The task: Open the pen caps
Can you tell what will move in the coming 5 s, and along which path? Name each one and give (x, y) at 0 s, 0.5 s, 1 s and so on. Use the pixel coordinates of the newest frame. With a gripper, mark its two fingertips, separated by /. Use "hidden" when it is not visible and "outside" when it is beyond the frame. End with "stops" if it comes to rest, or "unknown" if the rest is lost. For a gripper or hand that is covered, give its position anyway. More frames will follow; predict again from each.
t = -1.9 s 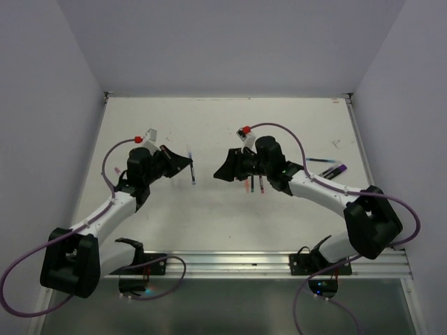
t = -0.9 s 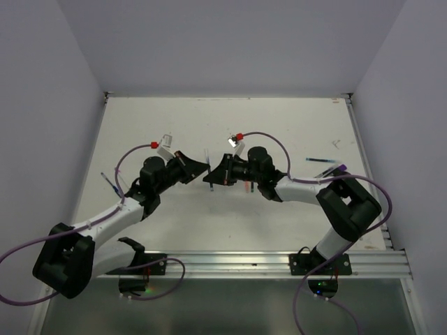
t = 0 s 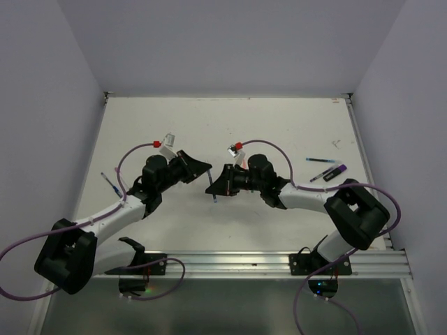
dark blue pen: (212, 186) (208, 193) (238, 185) (271, 172) (268, 176) (266, 180) stops
clear pen cap: (208, 167) (199, 160) hidden hidden hidden hidden (170, 183) stops
white marker with pink tip: (122, 179) (122, 179) (122, 179) (122, 179) (122, 179) (122, 179) hidden (122, 179) (122, 178) (127, 170) (131, 162)
robot's left gripper: (209, 166)/(210, 165) (200, 157)/(200, 157) (176, 161)/(177, 161) (165, 181)/(165, 181) (166, 182)/(168, 182) (165, 181)/(170, 180) (157, 170)/(167, 167) (127, 177)/(138, 170) (121, 184)/(131, 177) (120, 181)/(127, 175) (127, 172)/(127, 172)
robot's right gripper: (206, 191)/(207, 191) (205, 198)/(206, 198) (243, 183)/(244, 182) (268, 175)/(269, 175) (267, 179)/(268, 179) (265, 182)/(267, 182) (263, 182)/(268, 182) (262, 167)/(267, 167) (261, 170)/(266, 170) stops

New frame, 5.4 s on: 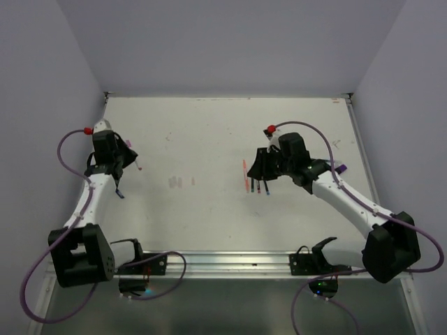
white marker with pink tip: (134, 156) (180, 170) (184, 172) (184, 174) (184, 174) (187, 182) hidden hidden (256, 160) hidden hidden
pink marker cap: (129, 144) (179, 156) (183, 158) (184, 160) (183, 160) (185, 168) (179, 166) (169, 159) (166, 190) (167, 186) (166, 184)
robot's left gripper: (133, 153)/(133, 153) (181, 169)/(181, 169) (184, 170)/(184, 170) (184, 171)/(184, 171) (184, 172)/(184, 172) (183, 172)/(186, 169) (186, 171)/(186, 171) (167, 155)/(168, 155) (166, 186)/(166, 186) (167, 184)/(167, 184) (163, 182)/(167, 181)
robot's right gripper: (248, 174)/(253, 173) (208, 187)/(213, 185) (190, 195)/(195, 193) (181, 192)/(185, 190) (181, 190)/(182, 190) (186, 200)/(187, 199) (187, 204)/(188, 204) (192, 207)/(194, 206) (254, 174)/(256, 173) (268, 176)/(270, 176) (269, 184)/(271, 184)

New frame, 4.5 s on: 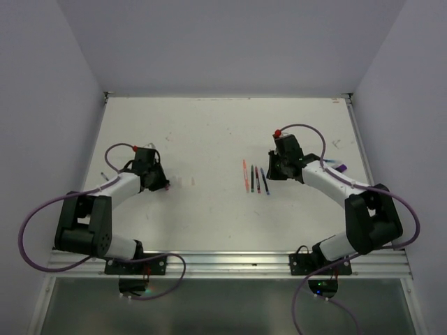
blue and white ballpoint pen: (112, 185) (112, 185) (112, 185) (112, 185) (112, 185) (112, 185) (113, 185) (127, 177) (152, 164) (187, 173) (195, 179)
blue pen cap: hidden hidden hidden (120, 194) (120, 194) (120, 194) (120, 194) (132, 189) (156, 178) (187, 190) (193, 196)
robot's left gripper: (167, 184)/(167, 184) (163, 182)/(167, 181) (161, 182)/(167, 179) (130, 175)/(138, 169) (109, 196)/(118, 185) (106, 191)/(114, 182) (106, 184)/(113, 176) (110, 177)/(110, 177) (143, 154)/(143, 154) (190, 161)/(190, 161) (196, 168)/(196, 168)
robot's right gripper: (268, 176)/(270, 176) (269, 184)/(271, 184) (267, 185)/(272, 185) (266, 185)/(272, 185) (259, 177)/(265, 177) (257, 176)/(263, 176) (255, 176)/(261, 175) (255, 175)/(261, 174) (235, 183)/(239, 182) (204, 190)/(207, 188) (195, 191)/(199, 189)

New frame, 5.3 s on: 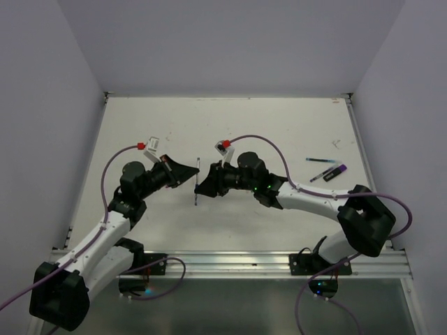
blue and white ballpoint pen: (197, 181) (198, 182) (217, 172) (220, 167) (220, 169) (220, 169) (220, 169) (221, 167) (245, 145) (264, 151) (275, 165)
blue pen cap: (196, 199) (200, 199) (214, 189) (216, 184) hidden hidden hidden (219, 184) (228, 195) hidden hidden
robot's left gripper: (198, 169)/(198, 169) (195, 172)/(204, 170) (193, 188)/(202, 187) (207, 185)/(218, 187) (213, 188)/(222, 191) (216, 185)/(222, 186) (221, 187)/(221, 187) (224, 187)/(224, 187) (229, 195)/(229, 195) (198, 182)/(198, 182) (156, 182)/(156, 182)
robot's right gripper: (195, 190)/(199, 188) (195, 186)/(195, 186) (213, 175)/(213, 175) (216, 171)/(217, 171) (216, 172)/(216, 172) (216, 172)/(216, 173) (217, 172)/(218, 172) (216, 171)/(217, 170) (237, 148)/(238, 148) (257, 155)/(258, 155) (275, 172)/(276, 172)

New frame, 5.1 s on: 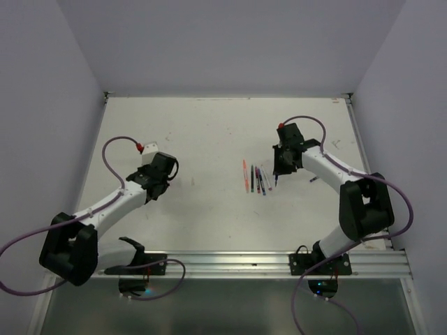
blue and white ballpoint pen: (277, 168) (275, 175) (273, 177) stops
black and purple highlighter: hidden hidden hidden hidden hidden hidden (335, 172) (335, 172) (335, 173) (336, 173) (327, 161)
robot's left gripper: (154, 181)/(154, 181) (157, 179)/(157, 179) (157, 181)/(163, 180) (154, 179)/(166, 175) (153, 171)/(167, 166) (169, 168)/(186, 164) (192, 171)/(207, 169) (193, 170)/(208, 169) (195, 170)/(210, 169) (196, 171)/(210, 170) (201, 174)/(213, 174)
robot's right gripper: (276, 173)/(277, 173) (274, 179)/(275, 179) (271, 179)/(272, 179) (270, 182)/(271, 182) (270, 176)/(277, 176) (315, 157)/(326, 162) (335, 162)/(344, 169) (334, 165)/(342, 172) (334, 169)/(342, 176) (336, 170)/(340, 175) (338, 160)/(344, 165)

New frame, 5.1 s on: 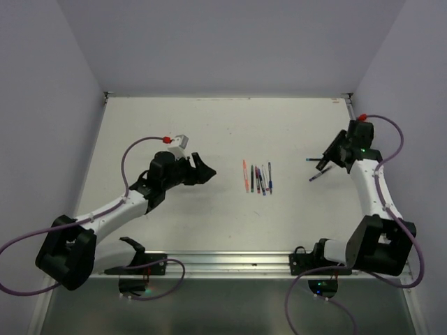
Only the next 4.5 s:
black and purple highlighter: (326, 159) (246, 178) (232, 183) (228, 183) (226, 182) (228, 184) (231, 198) (249, 188) (276, 169) (280, 174)
purple highlighter cap: hidden (242, 167) (227, 173) (223, 173) hidden hidden hidden hidden hidden hidden
robot's left gripper: (202, 172)/(215, 172) (206, 158)/(216, 156) (216, 170)/(223, 168) (222, 170)/(227, 168) (225, 172)/(227, 171) (226, 172)/(227, 172) (224, 172)/(226, 171) (199, 145)/(201, 144) (155, 171)/(157, 170) (149, 185)/(151, 184)
robot's right gripper: (324, 154)/(330, 157) (242, 175)/(247, 174) (228, 182)/(233, 179) (222, 181)/(228, 179) (222, 180)/(227, 178) (222, 185)/(228, 182) (223, 190)/(228, 187) (239, 208)/(244, 206) (274, 175)/(280, 175) (276, 179)/(282, 179)

